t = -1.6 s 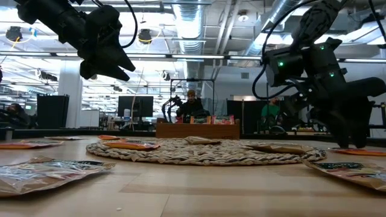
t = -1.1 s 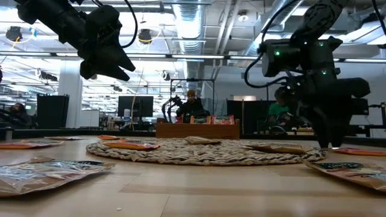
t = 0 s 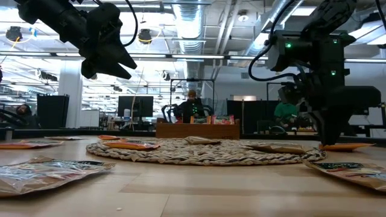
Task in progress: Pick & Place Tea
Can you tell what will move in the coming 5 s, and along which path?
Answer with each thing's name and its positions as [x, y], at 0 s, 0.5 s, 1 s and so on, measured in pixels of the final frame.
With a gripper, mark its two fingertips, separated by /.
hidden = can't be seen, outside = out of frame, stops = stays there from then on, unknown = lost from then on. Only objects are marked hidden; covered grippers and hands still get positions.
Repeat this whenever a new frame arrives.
orange tea packet: [346, 146] [305, 117] [264, 87] [212, 92] [207, 104] [203, 116] [201, 122] [200, 123] [200, 124] [200, 127] [200, 127]
robot's right gripper: [329, 152]/[329, 151] [329, 144]/[329, 144] [255, 79]/[255, 79] [207, 82]/[207, 82] [193, 97]/[193, 97] [196, 107]/[196, 107] [194, 109]/[194, 109] [195, 109]/[195, 109] [194, 112]/[194, 110] [199, 109]/[199, 105] [226, 94]/[226, 91]

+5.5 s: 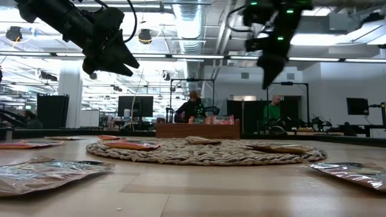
orange tea packet: [111, 138] [111, 138] [111, 138] [111, 138] [111, 138] [112, 138] [116, 137] [116, 137] [116, 137] [115, 137] [118, 134]
robot's left gripper: [134, 73]/[139, 66] [135, 64]/[141, 56] [134, 81]/[138, 79] [119, 109]/[118, 112] [125, 120]/[123, 123] [123, 127]/[120, 128] [126, 131]/[125, 131] [123, 129]/[122, 129] [123, 136]/[121, 136] [116, 143]/[114, 143] [118, 139]/[118, 139]
robot's right gripper: [263, 89]/[264, 88] [287, 84]/[289, 86] [289, 77]/[291, 81] [291, 69]/[293, 74] stops

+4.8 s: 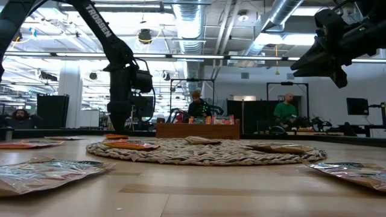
orange tea packet: [116, 137] [122, 130] [140, 115] [173, 92] [195, 93] [201, 110] [199, 119] [198, 122] [198, 124] stops
robot's left gripper: [114, 143]/[114, 143] [124, 131]/[124, 131] [139, 111]/[139, 111] [177, 82]/[177, 82] [198, 88]/[198, 88] [205, 104]/[205, 104] [201, 109]/[201, 109] [201, 116]/[201, 116] [203, 117]/[203, 117] [204, 117]/[204, 117] [201, 104]/[199, 111]

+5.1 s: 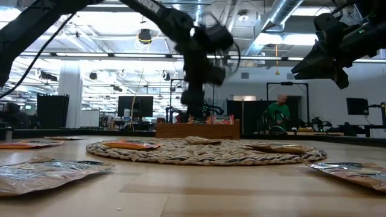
orange tea packet: [131, 145] [131, 145] [131, 145] [131, 145] [131, 145] [131, 145] [130, 145] [126, 144] [129, 143] [146, 127] [172, 100]
robot's left gripper: [200, 93]/[198, 101] [179, 56]/[180, 53] [171, 56]/[170, 48] [151, 115]/[149, 113] [146, 124]/[141, 122] [146, 141]/[142, 143] [144, 142]/[140, 143] [138, 148]/[134, 149] [139, 149]/[138, 149] [139, 143]/[139, 143] [171, 83]/[171, 83]

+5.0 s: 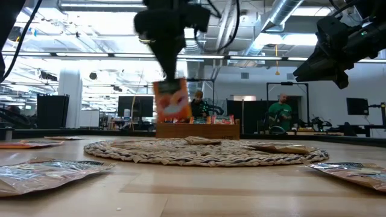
orange tea packet: [172, 100] [192, 75] [201, 80] [200, 92] [199, 105] [197, 118] [199, 121] [200, 122] [200, 122] [200, 124] [200, 127]
robot's left gripper: [171, 83]/[171, 83] [192, 63]/[192, 63] [201, 69]/[201, 69] [199, 97]/[199, 97] [200, 103]/[200, 103] [199, 109]/[199, 109] [201, 112]/[201, 112] [202, 111]/[202, 111] [202, 111]/[202, 111] [204, 110]/[203, 112] [185, 87]/[185, 89]

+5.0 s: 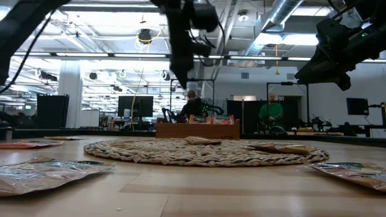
orange tea packet: [27, 145] [27, 145] [27, 145] [27, 145] [27, 145] [27, 144] [27, 143] [27, 143] [38, 124] [97, 103] [170, 85]
robot's left gripper: [185, 87]/[185, 89] [141, 69]/[142, 67] [72, 101]/[69, 100] [43, 131]/[39, 132] [47, 135]/[42, 136] [41, 142]/[34, 143] [31, 153]/[25, 153] [24, 149]/[24, 149] [39, 127]/[39, 127] [114, 83]/[114, 83] [172, 76]/[172, 76]

